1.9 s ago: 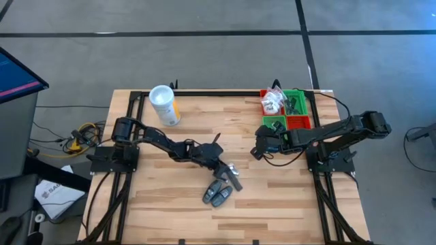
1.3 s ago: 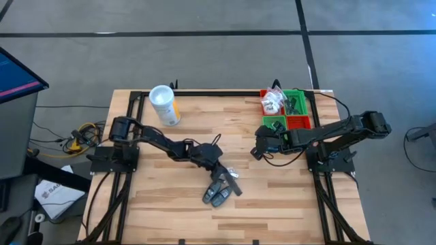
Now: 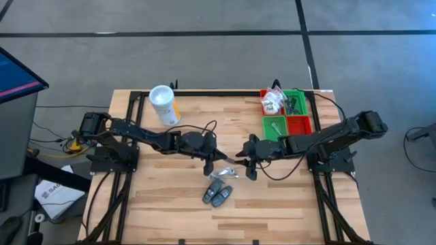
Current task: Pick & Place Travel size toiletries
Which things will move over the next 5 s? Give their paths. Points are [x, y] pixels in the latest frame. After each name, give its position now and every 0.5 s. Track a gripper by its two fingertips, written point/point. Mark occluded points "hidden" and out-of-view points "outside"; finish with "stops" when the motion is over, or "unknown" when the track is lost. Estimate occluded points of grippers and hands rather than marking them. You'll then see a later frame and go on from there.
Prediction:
slim black packet: [231, 161] [231, 161] [232, 161] [233, 160] [244, 151] [259, 135] [277, 118] [288, 108] stops
robot's left gripper: [227, 157]/[227, 157] [227, 157]/[227, 157] [227, 157]/[227, 157] [227, 156]/[227, 156] [227, 151]/[227, 151] [221, 148]/[222, 152] stops
robot's right gripper: [235, 161]/[235, 156] [229, 164]/[229, 158] [229, 159]/[229, 159] [230, 158]/[230, 158] [237, 151]/[237, 151] [253, 134]/[253, 134] [275, 115]/[275, 115] [290, 101]/[290, 101] [292, 97]/[292, 97] stops

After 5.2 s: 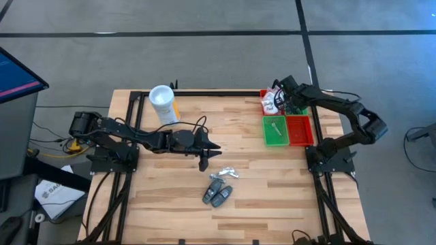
robot's left gripper: [221, 148]/[222, 152] [220, 157]/[221, 161] [214, 174]/[214, 178] [210, 178]/[210, 182] stops
robot's right gripper: [290, 98]/[294, 96] [272, 103]/[275, 101] [250, 136]/[251, 132] [237, 175]/[236, 170] [229, 198]/[227, 193] [227, 204]/[223, 194] [225, 203]/[221, 193] stops

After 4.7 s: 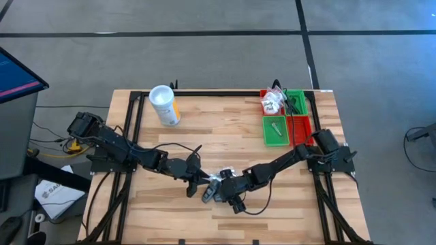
gray travel deodorant: [221, 192] [224, 195] [227, 186] [244, 157] [269, 140] [289, 132] [297, 131] stops
robot's right gripper: [223, 200]/[220, 192] [225, 204]/[222, 196] [230, 197]/[227, 188] [243, 166]/[245, 157] [264, 141]/[269, 135] [280, 129]/[287, 125] [292, 125]/[300, 123] [293, 127]/[301, 125] [293, 126]/[302, 124] [290, 126]/[299, 123] [262, 134]/[268, 128]

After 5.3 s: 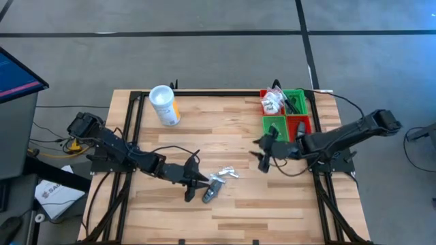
gray travel deodorant: [212, 191] [212, 191] [212, 191] [212, 191] [212, 192] [212, 192] [211, 194] [211, 191] [211, 187] [216, 174] [221, 169]
robot's left gripper: [209, 181]/[209, 185] [209, 185]/[210, 189] [217, 192]/[218, 196] [217, 188]/[219, 196] [215, 181]/[218, 191] [217, 184]/[220, 195] [214, 187]/[217, 198] [213, 185]/[215, 194] [214, 182]/[216, 191] [223, 167]/[225, 177] [225, 163]/[227, 173]
robot's right gripper: [250, 151]/[252, 142] [242, 161]/[244, 153] [243, 161]/[244, 153] [243, 161]/[245, 153] [243, 161]/[245, 153] [244, 160]/[245, 153] [244, 160]/[245, 153] [244, 160]/[245, 154] [242, 161]/[243, 154] [237, 169]/[237, 161] [235, 171]/[234, 159]

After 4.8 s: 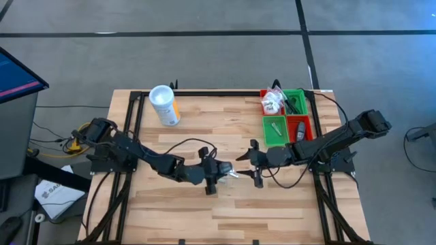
gray travel deodorant: [220, 169] [223, 167] [227, 163] [228, 162] [230, 162] [231, 163] [232, 163] [232, 163] [235, 162] [240, 157] [246, 153]
robot's left gripper: [224, 163]/[227, 173] [227, 160]/[229, 170] [232, 157]/[233, 167] [234, 155]/[236, 165] [236, 155]/[237, 166] [238, 157]/[238, 168] [239, 155]/[239, 166] [239, 155]/[239, 166] [239, 155]/[239, 167] [239, 153]/[239, 166] [225, 149]/[226, 161]
robot's right gripper: [236, 172]/[236, 161] [233, 169]/[233, 157] [232, 166]/[232, 153] [232, 165]/[231, 152] [232, 166]/[231, 156] [232, 170]/[231, 157] [232, 168]/[231, 158] [233, 169]/[231, 160] [233, 170]/[231, 160] [235, 168]/[233, 159] [240, 159]/[240, 150]

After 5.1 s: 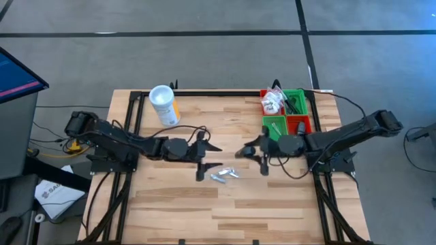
gray travel deodorant: [247, 152] [266, 145] [284, 137] [298, 131] [297, 131] [292, 131] [293, 132] hidden hidden hidden [294, 132]
robot's right gripper: [242, 155]/[243, 146] [266, 128]/[271, 122] [289, 123]/[295, 119] [298, 124]/[305, 122] [296, 126]/[303, 124] [294, 126]/[301, 124] [292, 125]/[302, 122] [288, 124]/[301, 119] [264, 132]/[272, 125] [245, 156]/[250, 146] [236, 178]/[239, 166]

